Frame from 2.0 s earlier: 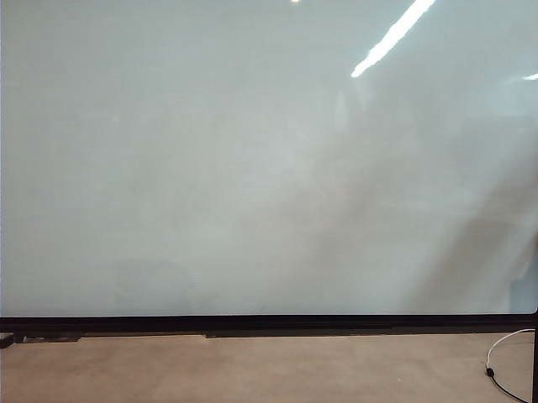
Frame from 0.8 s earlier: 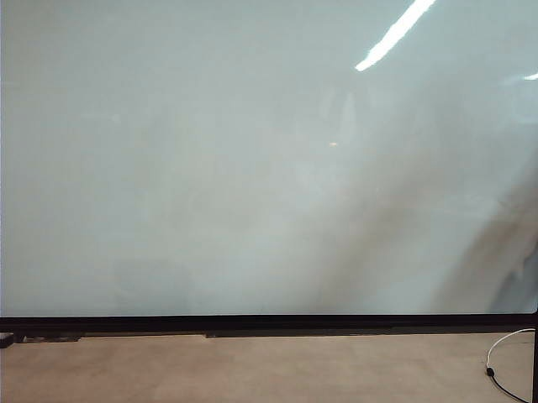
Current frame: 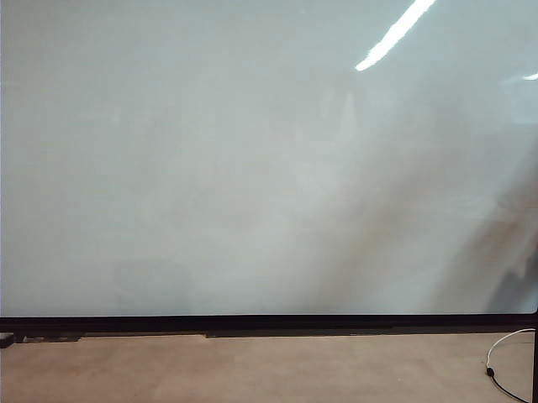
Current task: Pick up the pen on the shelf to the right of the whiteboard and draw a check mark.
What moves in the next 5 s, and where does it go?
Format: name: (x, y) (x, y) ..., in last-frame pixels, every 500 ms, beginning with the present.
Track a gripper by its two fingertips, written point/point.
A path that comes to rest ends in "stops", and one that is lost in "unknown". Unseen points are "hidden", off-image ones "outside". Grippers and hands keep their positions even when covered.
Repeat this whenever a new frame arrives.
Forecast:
white marker pen: hidden hidden hidden hidden hidden hidden hidden hidden (518, 129) (427, 117) (376, 104)
robot's right gripper: outside outside outside outside outside outside outside outside outside (442, 105)/(447, 106) (391, 90)/(396, 92)

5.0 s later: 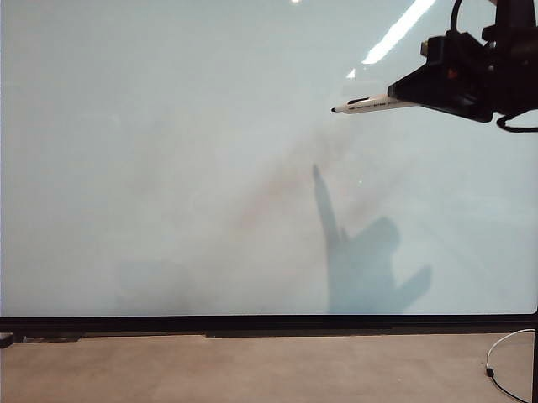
white marker pen: (378, 103) (321, 119) (298, 128) (299, 130) (300, 139) (303, 150) (310, 160) (319, 172) (323, 165) (334, 148) (347, 132)
robot's right gripper: (392, 90)/(396, 92) (328, 110)/(332, 111) (307, 119)/(311, 120) (309, 120)/(313, 121) (310, 130)/(315, 131) (313, 142)/(318, 143) (321, 154)/(326, 155) (328, 163)/(332, 163) (331, 149)/(336, 150) (342, 136)/(347, 137) (351, 119)/(356, 120)

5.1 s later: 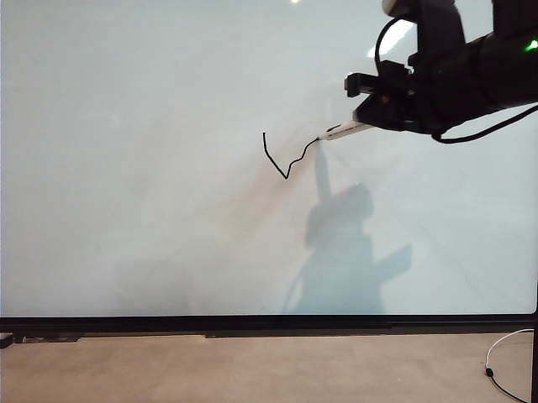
white marker pen: (350, 128) (367, 121) (364, 121) (369, 112) (384, 87) (415, 69) (457, 72) (500, 90) (511, 123) (517, 143) (528, 140)
robot's right gripper: (356, 115)/(361, 116) (375, 104)/(381, 105) (371, 105)/(376, 105) (378, 102)/(383, 102) (393, 69)/(398, 69) (409, 52)/(414, 52) (477, 36)/(483, 36) (521, 65)/(528, 64) outside outside outside

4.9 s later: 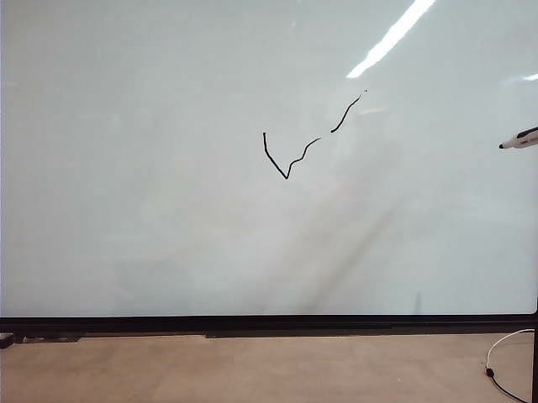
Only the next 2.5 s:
white marker pen: (525, 139) (536, 144) hidden hidden hidden hidden

